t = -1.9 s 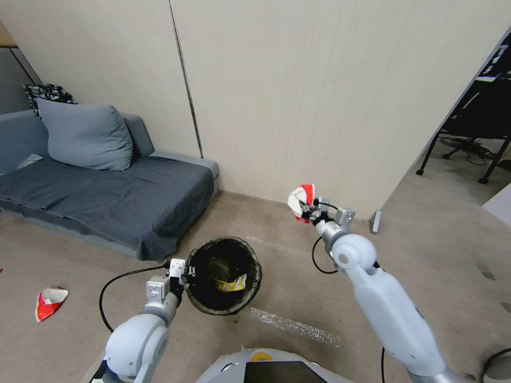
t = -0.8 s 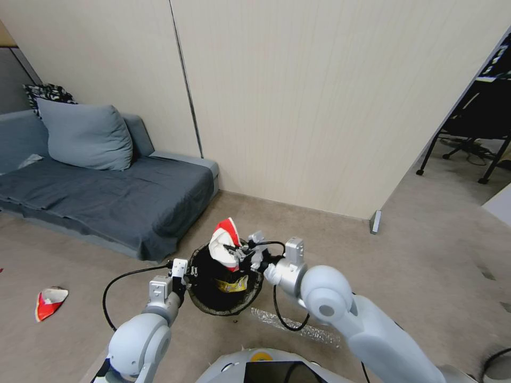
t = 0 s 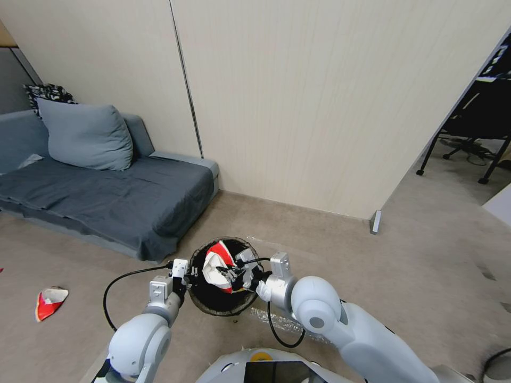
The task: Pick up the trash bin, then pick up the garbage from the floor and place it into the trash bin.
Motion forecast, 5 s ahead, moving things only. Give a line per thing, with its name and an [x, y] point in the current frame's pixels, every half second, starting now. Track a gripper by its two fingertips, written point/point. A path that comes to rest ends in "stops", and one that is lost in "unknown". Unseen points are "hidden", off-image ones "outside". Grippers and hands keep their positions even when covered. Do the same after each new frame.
crumpled red and white paper cup: [220, 266] [217, 283] [216, 291] stops
flattened red and white paper cup: [50, 303] [50, 303] [50, 303] [50, 303] [50, 303] [53, 301] [75, 288] [116, 263] [157, 238] [201, 219] [237, 213]
crumpled white tissue: hidden hidden hidden hidden hidden hidden hidden hidden [125, 219] [159, 206] [202, 194]
robot's right gripper: [220, 267]/[216, 269] [229, 263]/[212, 274] [243, 236]/[217, 251] [302, 195]/[275, 202] [325, 203]/[298, 206] [355, 236]/[324, 236] [351, 242]/[322, 240] [350, 247]/[320, 245] [349, 248]/[319, 246] [349, 251]/[319, 248] [349, 253]/[319, 250]

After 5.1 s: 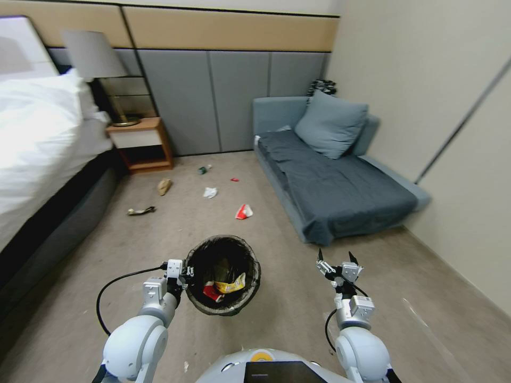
flattened red and white paper cup: [244, 212] [272, 212] [272, 212] [272, 213] [272, 215] [272, 220] [274, 225] [275, 233] [276, 242] [277, 254] [279, 265]
crumpled white tissue: [210, 192] [241, 189] [241, 189] [241, 189] [241, 191] [240, 195] [240, 199] [240, 204] [239, 211] [239, 218] [239, 226]

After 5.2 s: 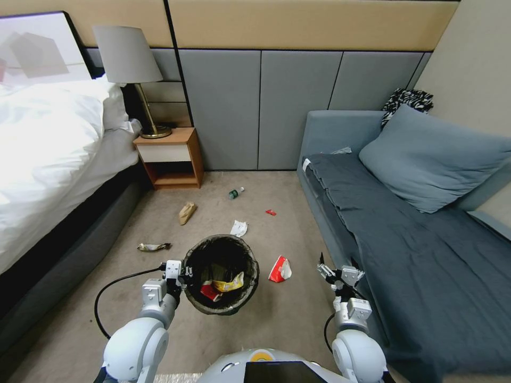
robot's right gripper: [350, 259]/[320, 254] [347, 249]/[318, 246] [329, 241]/[306, 238] [311, 242]/[291, 238] [299, 256]/[282, 250] [296, 260]/[279, 255] [292, 267]/[275, 261] [293, 270]/[276, 265] [288, 271]/[280, 268] [283, 272]/[283, 272] [288, 259]/[288, 259]

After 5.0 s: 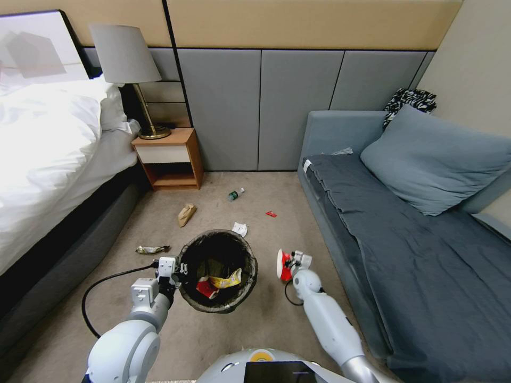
black lined trash bin: [217, 271] [216, 276] [216, 279] [216, 281] [217, 284] [218, 287] stops
crumpled red and white paper cup: [207, 287] [205, 292] [205, 295] [204, 297] [205, 300] [206, 303] [208, 304] [207, 304] stops
flattened red and white paper cup: [285, 266] [307, 224] [290, 219] [263, 223] [238, 246] [226, 264] [221, 274] [220, 288] stops
yellow wrapper: [226, 280] [225, 284] [224, 287] [224, 289] [225, 292] [226, 295] [228, 296] [229, 299] [230, 300] stops
robot's left gripper: [187, 255]/[187, 255] [185, 260]/[185, 260] [185, 261]/[186, 261] [185, 263]/[185, 263] [186, 266]/[186, 266] [187, 268]/[188, 268] stops
robot's right gripper: [288, 259]/[288, 259] [312, 215]/[312, 215] [299, 195]/[299, 195] [263, 206]/[263, 206] [235, 229]/[235, 229] [227, 242]/[227, 242] [223, 250]/[219, 253] [220, 255]/[202, 267] [235, 243]/[209, 260] [275, 210]/[248, 222] [324, 214]/[295, 218]

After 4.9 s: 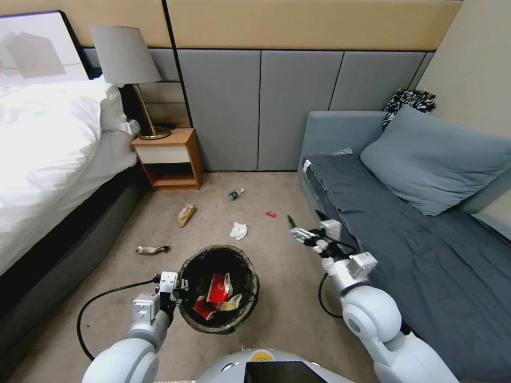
crumpled white tissue: [239, 231] [239, 231] [239, 231] [241, 231] [247, 231] [252, 230] [258, 230] [263, 230] [267, 231] [267, 235] [268, 244]
robot's right gripper: [313, 212]/[285, 217] [337, 224]/[308, 226] [340, 231]/[311, 232] [340, 236]/[310, 236] stops

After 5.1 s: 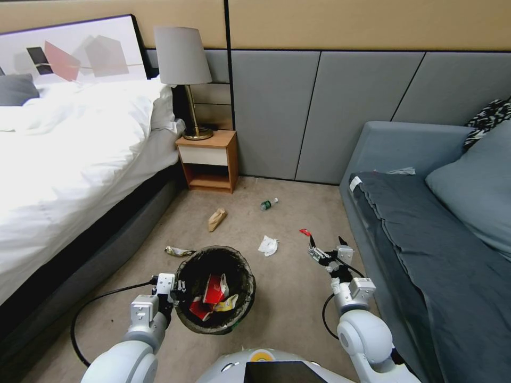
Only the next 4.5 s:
crumpled white tissue: [268, 246] [269, 258] [270, 269] [271, 277] stops
robot's right gripper: [339, 238]/[310, 237] [339, 239]/[310, 237] [339, 239]/[310, 237] [337, 238]/[309, 237] [320, 237]/[296, 241] [299, 253]/[281, 260] [289, 265]/[273, 274] [277, 268]/[261, 277] [280, 272]/[264, 281] [281, 274]/[267, 281]

